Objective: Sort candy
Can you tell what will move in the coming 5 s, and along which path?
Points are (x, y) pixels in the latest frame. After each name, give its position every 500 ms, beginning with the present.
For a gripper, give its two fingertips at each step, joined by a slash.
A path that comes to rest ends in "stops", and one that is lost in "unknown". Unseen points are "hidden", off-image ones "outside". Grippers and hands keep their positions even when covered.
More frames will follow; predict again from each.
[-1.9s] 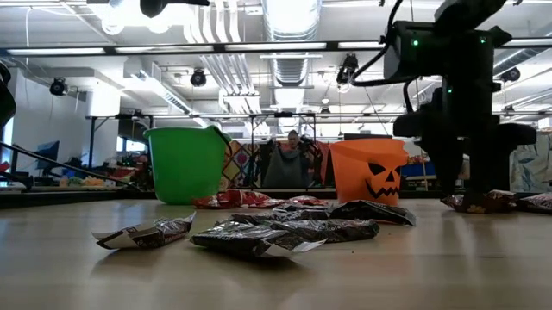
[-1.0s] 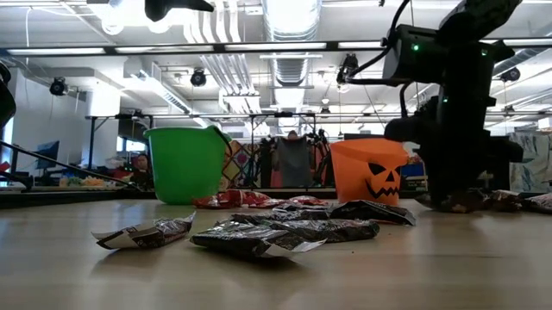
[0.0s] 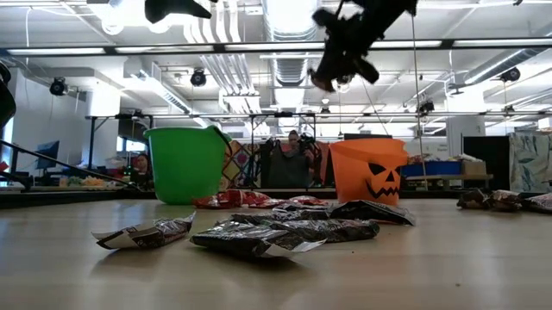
brown candy packet: (322, 81) (366, 132) hidden hidden hidden hidden hidden hidden hidden hidden hidden
robot's left gripper: (210, 15)/(217, 2) (201, 33)/(208, 26) (196, 38)/(203, 33) (205, 33)/(211, 24) (220, 8)/outside (253, 19)/(255, 2) (289, 78)/(289, 67) (308, 128)/(307, 124) (317, 164)/(313, 164) (319, 200)/(314, 204) (313, 220)/(309, 223)
robot's right gripper: (315, 81)/(318, 84) (360, 133)/(364, 134) (357, 140)/(367, 141) (353, 111)/(365, 118) (360, 71)/(369, 84) (390, 57)/(398, 75) (399, 30)/(407, 49) (396, 38)/(405, 55) stops

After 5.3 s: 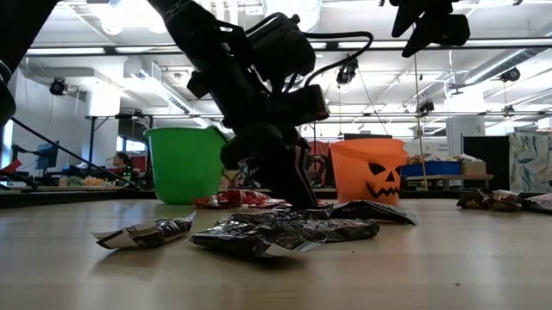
small dark shiny candy packet: (304, 209) (283, 150) (253, 107) (200, 121) hidden hidden hidden hidden hidden hidden hidden
robot's left gripper: (314, 212)/(313, 213) (307, 134)/(306, 134) (252, 99)/(253, 98) (196, 120)/(198, 120) (186, 125)/(189, 125) (182, 126)/(192, 125) (191, 114)/(203, 112) (224, 47)/(233, 41) (206, 35)/(215, 33) stops
robot's right gripper: (396, 38)/(405, 55) (393, 41)/(403, 57) (385, 43)/(395, 58) (380, 46)/(391, 59) (375, 52)/(388, 64) (373, 53)/(385, 65) (385, 55)/(402, 69) (442, 99)/(462, 104) (479, 176)/(501, 175) (466, 196)/(489, 192) (457, 204)/(477, 201)

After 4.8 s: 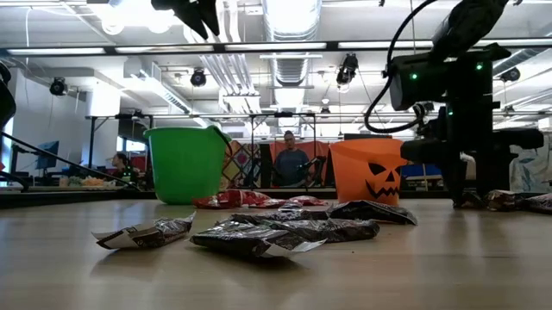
small brown candy bar: (472, 200) (467, 200) (442, 155) (376, 91) (364, 114) (367, 134) hidden hidden hidden hidden hidden
robot's left gripper: (207, 37)/(216, 35) (206, 37)/(216, 35) (206, 37)/(216, 35) (210, 36)/(219, 33) (221, 37)/(229, 29) (223, 36)/(231, 25) (224, 34)/(233, 23) (241, 42)/(251, 30) (269, 98)/(284, 87) (274, 157)/(292, 150) (279, 194)/(312, 188)
robot's right gripper: (460, 204)/(482, 200) (461, 204)/(468, 204) (451, 169)/(451, 169) (361, 64)/(361, 64) (362, 117)/(362, 117) (361, 136)/(362, 136) (356, 126)/(368, 129) (358, 86)/(372, 95) (373, 71)/(387, 81) (377, 75)/(391, 85) (377, 75)/(391, 85)

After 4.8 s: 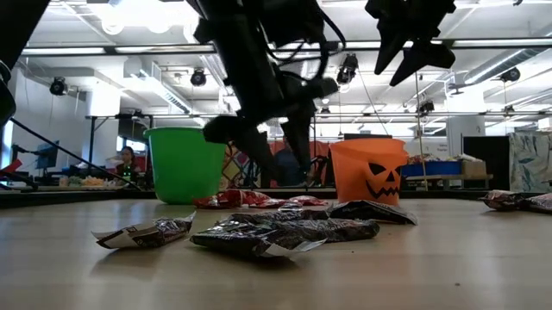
small dark shiny candy packet: (292, 207) (292, 207) (286, 170) (280, 134) (266, 100) (221, 77) hidden hidden hidden hidden hidden
robot's left gripper: (279, 176)/(305, 168) (284, 202)/(317, 198) (279, 211)/(300, 211) (282, 205)/(291, 204) (261, 84)/(267, 80) (206, 64)/(209, 62) (191, 74)/(190, 73) (191, 112)/(190, 112) (187, 132)/(186, 132) (187, 131)/(186, 131) (215, 66)/(216, 58)
robot's right gripper: (377, 75)/(391, 85) (377, 75)/(391, 85) (378, 75)/(391, 85) (385, 78)/(398, 88) (385, 78)/(397, 88) (359, 81)/(372, 91) (353, 98)/(365, 105) (354, 99)/(365, 105) (352, 97)/(364, 104) (348, 85)/(361, 97) (363, 52)/(373, 68)

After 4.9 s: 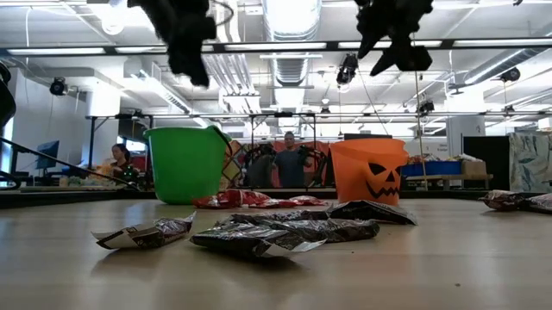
dark brown candy packet: (372, 213) (372, 213) (372, 213) (369, 211) (366, 209) (359, 195) (319, 92) (290, 25) (283, 15) (275, 19) (246, 46)
robot's left gripper: (206, 88)/(206, 84) (208, 7)/outside outside outside outside outside outside (266, 21)/(260, 0) (276, 3)/outside outside (263, 2)/(263, 2)
robot's right gripper: (359, 60)/(371, 75) (391, 23)/(393, 43) (389, 44)/(387, 64) (384, 176)/(382, 182) (373, 212)/(375, 212) (366, 215)/(366, 215) (315, 85)/(316, 89) (287, 13)/(287, 19) (286, 15)/(286, 21) (282, 12)/(283, 18) (275, 15)/(279, 40)

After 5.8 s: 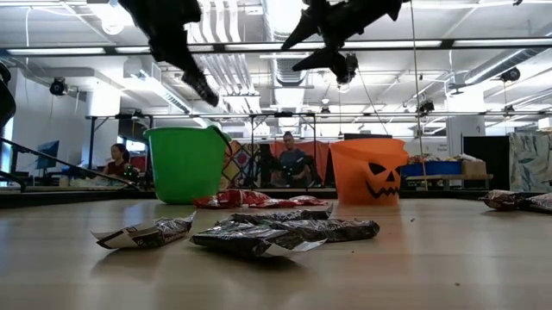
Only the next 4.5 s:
dark brown candy packet: (200, 88) (185, 121) hidden hidden hidden hidden hidden hidden hidden hidden
red candy packet: (241, 198) (241, 198) (241, 198) (241, 198) (241, 198) (241, 198) (239, 198) (239, 190) (250, 130) (255, 28)
robot's left gripper: (199, 76)/(199, 76) (187, 113)/(187, 113) (190, 138)/(190, 138) (190, 149)/(190, 148) (216, 100)/(218, 95) (208, 17)/(213, 4) outside outside outside (238, 14)/(238, 0)
robot's right gripper: (282, 51)/(291, 69) (299, 72)/(311, 83) (308, 81)/(319, 88) (312, 89)/(324, 98) (291, 96)/(297, 103) (257, 129)/(263, 136) (246, 184)/(253, 187) (243, 210)/(247, 210) (258, 133)/(258, 134) (268, 24)/(268, 24)

